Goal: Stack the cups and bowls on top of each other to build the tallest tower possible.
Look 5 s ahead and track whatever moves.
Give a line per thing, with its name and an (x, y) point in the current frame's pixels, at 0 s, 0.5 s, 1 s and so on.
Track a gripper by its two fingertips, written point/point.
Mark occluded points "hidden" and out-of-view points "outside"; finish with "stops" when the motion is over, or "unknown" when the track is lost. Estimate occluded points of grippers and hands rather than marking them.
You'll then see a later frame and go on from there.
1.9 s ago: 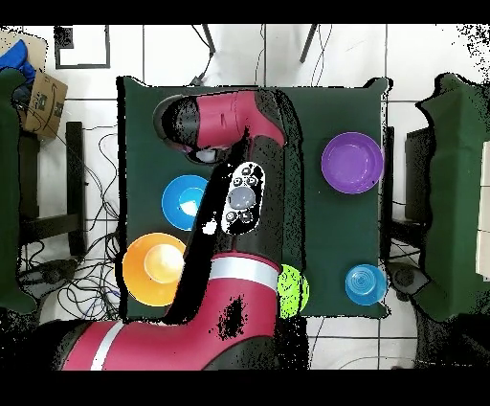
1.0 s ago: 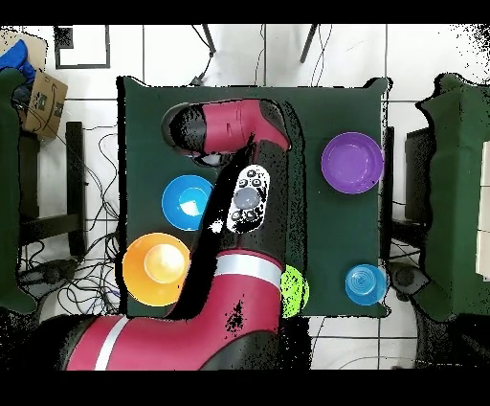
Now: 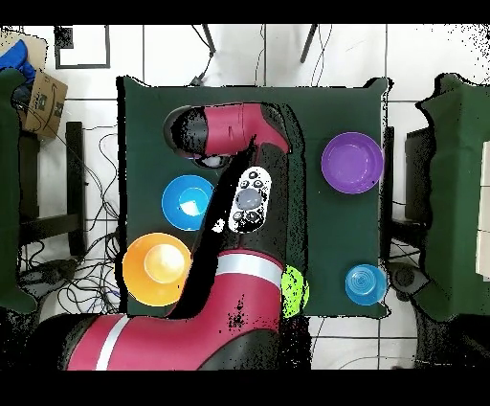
gripper: (243, 145)/(243, 145) (243, 145)/(243, 145) (243, 148)/(243, 148) (243, 150)/(243, 150) (240, 150)/(240, 150) (235, 154)/(235, 154) (234, 162)/(234, 162) (235, 164)/(235, 164) (239, 156)/(239, 156) (240, 155)/(240, 155) (247, 161)/(247, 161)

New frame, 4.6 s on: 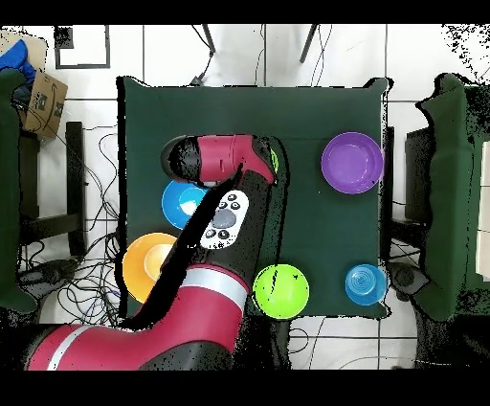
small green bowl: (257, 162) (260, 164) hidden hidden (256, 175) hidden hidden hidden hidden hidden hidden
gripper: (243, 157)/(243, 157) (247, 162)/(247, 162) (251, 164)/(251, 164) (249, 164)/(249, 164) (244, 164)/(244, 164) (241, 157)/(241, 157) (240, 159)/(240, 159) (242, 154)/(242, 154) (243, 153)/(243, 153) (248, 156)/(248, 156) (254, 158)/(254, 158)

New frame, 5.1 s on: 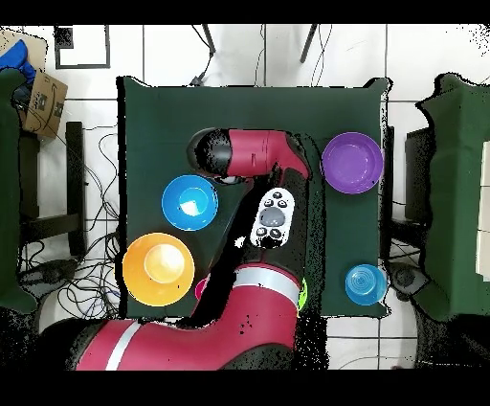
gripper: (254, 159)/(254, 159) (252, 162)/(252, 162) (249, 161)/(249, 161) (244, 159)/(244, 159) (242, 159)/(242, 159) (240, 160)/(240, 160) (238, 158)/(238, 158) (237, 153)/(237, 153) (235, 139)/(235, 139) (230, 142)/(230, 142) (230, 153)/(230, 153)

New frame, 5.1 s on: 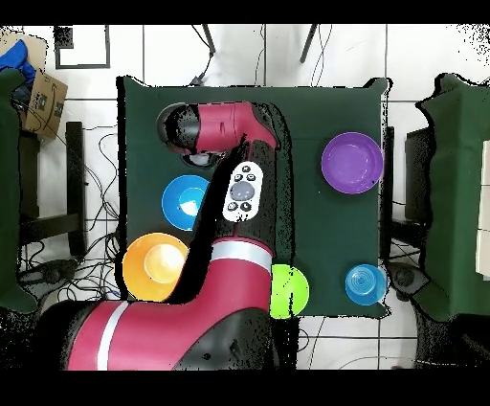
gripper: (229, 149)/(229, 149) (232, 155)/(232, 155) (234, 156)/(234, 156) (236, 157)/(241, 159) (230, 158)/(243, 161) (229, 156)/(243, 159) (231, 134)/(245, 137) (231, 119)/(246, 122) (228, 115)/(243, 118) (213, 108)/(229, 113) (203, 105)/(219, 112)

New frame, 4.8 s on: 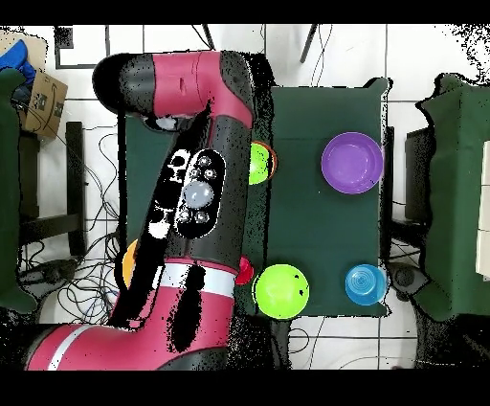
gripper: (206, 106)/(221, 113) (205, 106)/(220, 114) (208, 115)/(223, 124) (200, 125)/(217, 136) (208, 128)/(225, 140) (217, 139)/(232, 149) (219, 149)/(235, 159) (226, 154)/(241, 164) (236, 160)/(250, 170) (237, 165)/(251, 175) (233, 169)/(248, 178)

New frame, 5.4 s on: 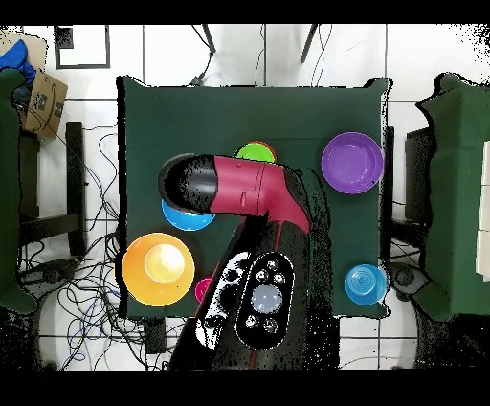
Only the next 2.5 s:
gripper: (232, 173)/(247, 183) (231, 193)/(245, 203) (228, 210)/(243, 219) (231, 207)/(245, 216) (236, 212)/(250, 221) (240, 219)/(253, 228)

